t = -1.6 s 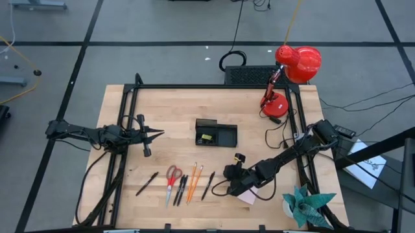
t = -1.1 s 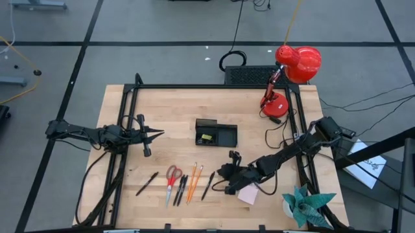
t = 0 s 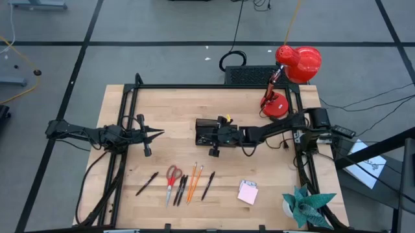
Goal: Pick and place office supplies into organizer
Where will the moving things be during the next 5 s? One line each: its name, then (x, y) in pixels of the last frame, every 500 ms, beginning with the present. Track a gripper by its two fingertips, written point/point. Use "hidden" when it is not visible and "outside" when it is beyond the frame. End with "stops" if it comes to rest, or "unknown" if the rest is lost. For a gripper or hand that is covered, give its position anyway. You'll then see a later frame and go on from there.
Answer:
robot's left gripper: (164, 130)/(164, 132) (164, 130)/(164, 132) (164, 130)/(164, 132) (164, 130)/(164, 132) (164, 129)/(164, 130) (160, 120)/(161, 122) (163, 135)/(163, 137) (153, 156)/(154, 157) (150, 171)/(154, 178) (151, 174)/(156, 183) (151, 172)/(156, 181)
robot's right gripper: (204, 135)/(204, 135) (205, 136)/(205, 136) (205, 137)/(206, 135) (202, 139)/(203, 134) (206, 144)/(206, 144) (230, 139)/(230, 139) (243, 130)/(243, 130) stops

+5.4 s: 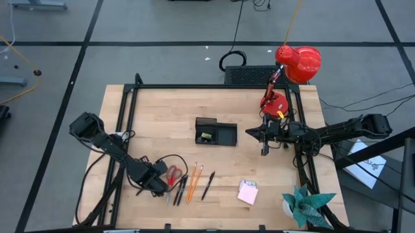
black pen: (147, 184) (147, 183) hidden hidden hidden hidden hidden hidden hidden hidden (209, 124)
robot's left gripper: (152, 172)/(156, 180) (154, 176)/(156, 179) (158, 173)/(159, 176) (170, 158)/(170, 160) (196, 144)/(197, 146) (211, 122)/(211, 125) (217, 118)/(217, 120) (216, 119)/(216, 121) (214, 120)/(215, 122) (215, 119)/(215, 124) (205, 121)/(205, 128)

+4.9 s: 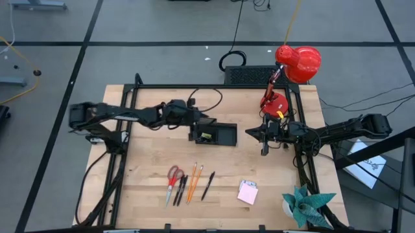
red-handled scissors: (172, 183) (172, 183) (172, 183) (172, 183) (171, 180) (172, 178) (184, 154) (199, 120) (207, 105) (213, 108) (214, 115)
robot's left gripper: (209, 117)/(209, 124) (190, 150)/(189, 157) (179, 167)/(178, 173) (180, 166)/(179, 173) (180, 166)/(180, 171) (183, 168)/(183, 170) (196, 146)/(196, 148) (209, 110)/(209, 111) (218, 95)/(218, 96) (222, 100)/(222, 101) (227, 111)/(226, 112)

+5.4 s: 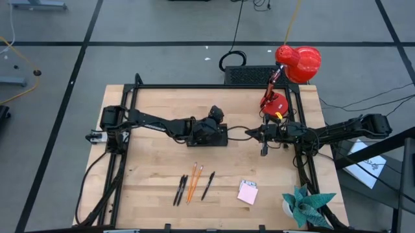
red-handled scissors: (212, 118) (211, 116) (205, 116) (200, 119) (201, 121) stops
robot's left gripper: (223, 116)/(222, 116) (224, 111)/(224, 111) (210, 108)/(210, 108) (209, 114)/(209, 115) (210, 116)/(210, 116) (212, 118)/(212, 121) (212, 116)/(212, 120) (210, 116)/(211, 121) (206, 114)/(207, 121) (203, 119)/(206, 126) (194, 147)/(194, 149)

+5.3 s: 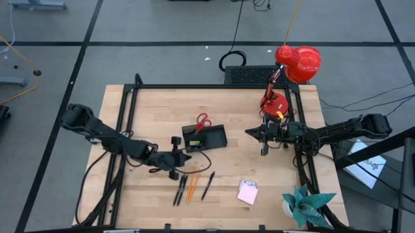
robot's left gripper: (192, 157)/(192, 157) (189, 159)/(189, 159) (190, 151)/(190, 151) (192, 154)/(192, 154) (184, 138)/(184, 138) (182, 118)/(182, 118) (186, 116)/(186, 116) (187, 122)/(187, 122) (183, 118)/(183, 118) (179, 148)/(179, 148) (175, 146)/(175, 146)

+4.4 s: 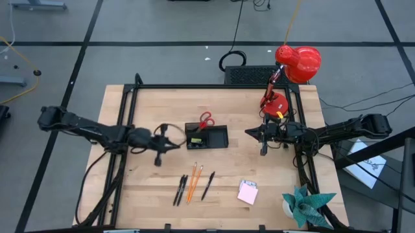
robot's right gripper: (245, 131)/(245, 131) (245, 131)/(245, 131) (245, 134)/(245, 134) (237, 147)/(236, 146) (219, 167)/(217, 161) (215, 184)/(210, 177) (212, 180)/(207, 174) (212, 180)/(207, 175) (213, 182)/(209, 178) (213, 181)/(212, 180) (210, 162)/(209, 161)

